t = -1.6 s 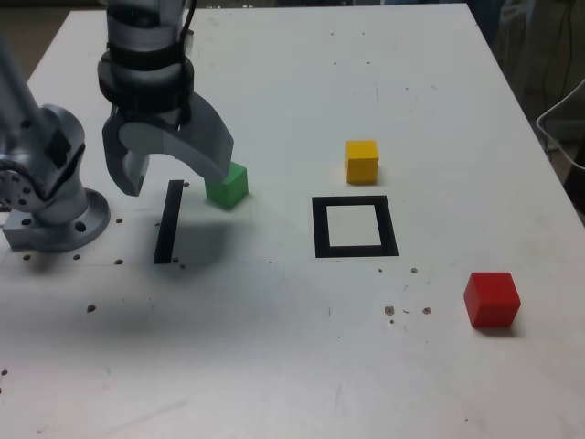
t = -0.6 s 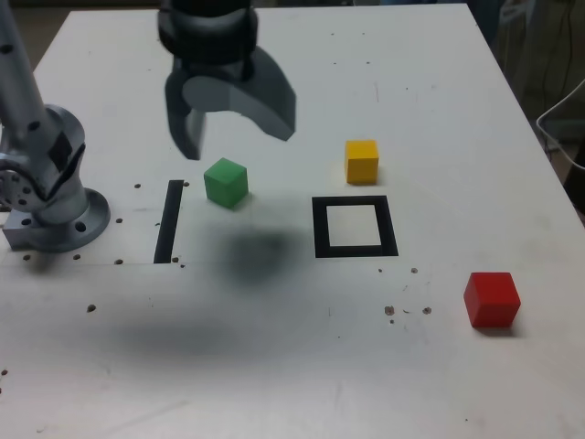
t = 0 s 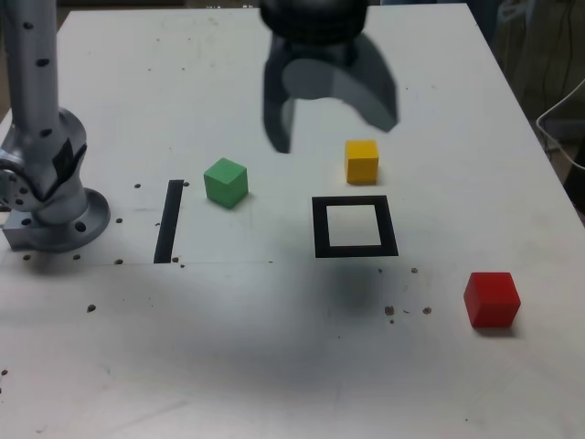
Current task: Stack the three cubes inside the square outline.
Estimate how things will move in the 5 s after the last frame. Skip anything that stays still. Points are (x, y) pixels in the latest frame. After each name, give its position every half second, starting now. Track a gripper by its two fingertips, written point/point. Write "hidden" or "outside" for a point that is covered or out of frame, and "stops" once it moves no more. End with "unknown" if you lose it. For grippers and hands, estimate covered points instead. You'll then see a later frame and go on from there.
red cube: (492, 299) (492, 299) (492, 299) (492, 299) (492, 299) (492, 299) (487, 298) (473, 294) (472, 294) (447, 249) (368, 195)
gripper: (382, 150)/(290, 138) (470, 190)/(374, 178) (519, 230)/(420, 217) (522, 286)/(431, 269) (533, 317)/(446, 300) (517, 315)/(447, 300) (519, 318)/(453, 305) (488, 315)/(449, 307) (478, 313)/(453, 308) (453, 266)/(430, 262) (358, 182)/(337, 179)

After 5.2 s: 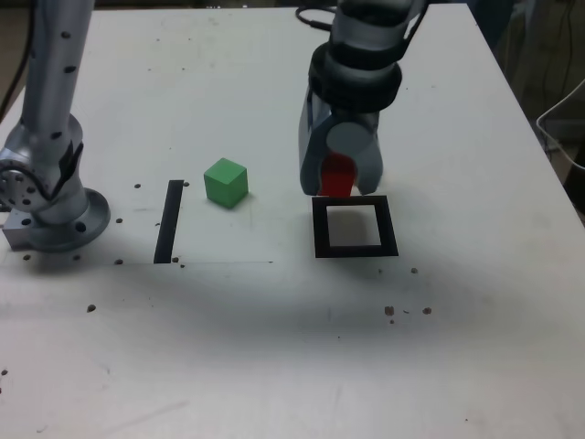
red cube: (336, 173) (341, 186) (346, 198) (350, 208) (351, 214) stops
gripper: (342, 188)/(322, 186) (347, 200)/(327, 198) (363, 218)/(341, 216) (387, 226)/(336, 222) (408, 227)/(328, 218) (412, 224)/(332, 217) (399, 196)/(320, 188) (386, 153)/(312, 144) (390, 149)/(319, 141) (396, 163)/(336, 157) (394, 167)/(343, 163)

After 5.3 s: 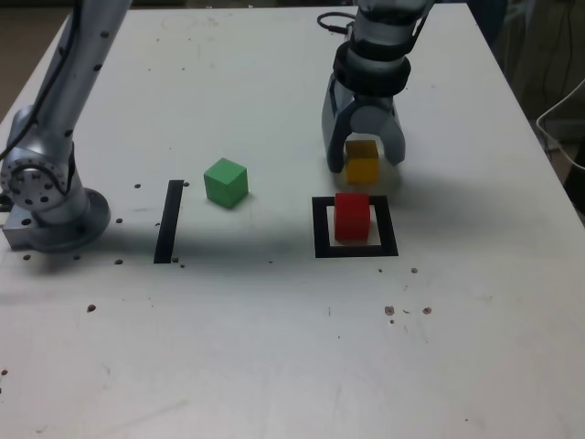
yellow cube: (362, 162) (363, 161) (357, 147) (346, 126) (344, 134) (347, 159) (348, 172) (349, 179) (351, 185) stops
gripper: (372, 168)/(343, 166) (360, 164)/(349, 163) (356, 159)/(349, 158) (344, 126)/(336, 126) (341, 137)/(332, 136) (336, 163)/(327, 162) (341, 175)/(332, 174) (340, 179)/(331, 178) (343, 189)/(335, 188) (349, 191)/(334, 189) (407, 197)/(331, 190)

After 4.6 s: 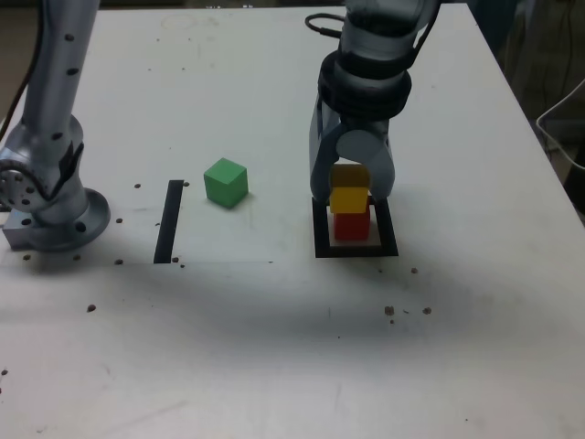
gripper: (350, 192)/(333, 190) (408, 197)/(329, 189) (404, 196)/(325, 188) (382, 147)/(298, 140) (310, 138)/(233, 114) (265, 139)/(194, 104) (244, 178)/(180, 137) (260, 195)/(199, 154) (249, 203)/(200, 167) (236, 206)/(204, 183) (227, 194)/(208, 181)

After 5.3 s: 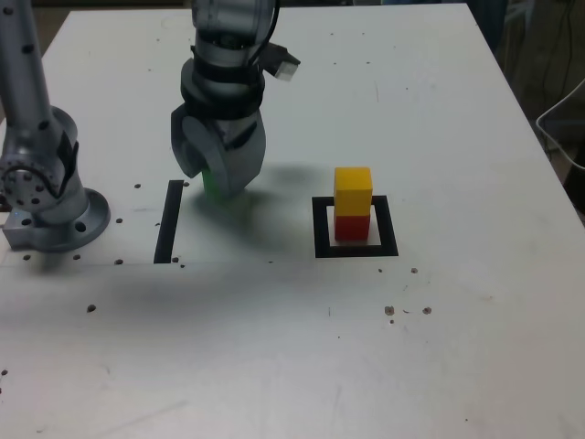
green cube: (223, 176) (233, 144) (269, 102) (321, 108) (333, 133) (343, 148) (348, 156) (352, 163) (354, 167) stops
gripper: (225, 187)/(210, 176) (233, 153)/(218, 144) (285, 108)/(268, 104) (330, 117)/(313, 116) (334, 142)/(316, 140) (345, 159)/(328, 157) (351, 169)/(328, 165) (374, 178)/(334, 172) (414, 179)/(328, 164) (381, 138)/(291, 128) (294, 156)/(206, 142)

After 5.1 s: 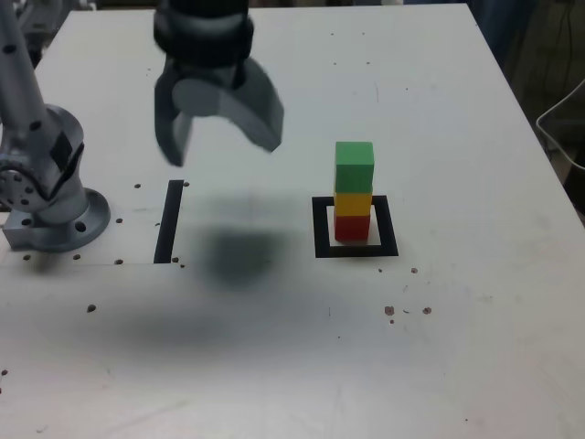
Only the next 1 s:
gripper: (273, 166)/(186, 150) (214, 204)/(132, 187) (203, 209)/(122, 195)

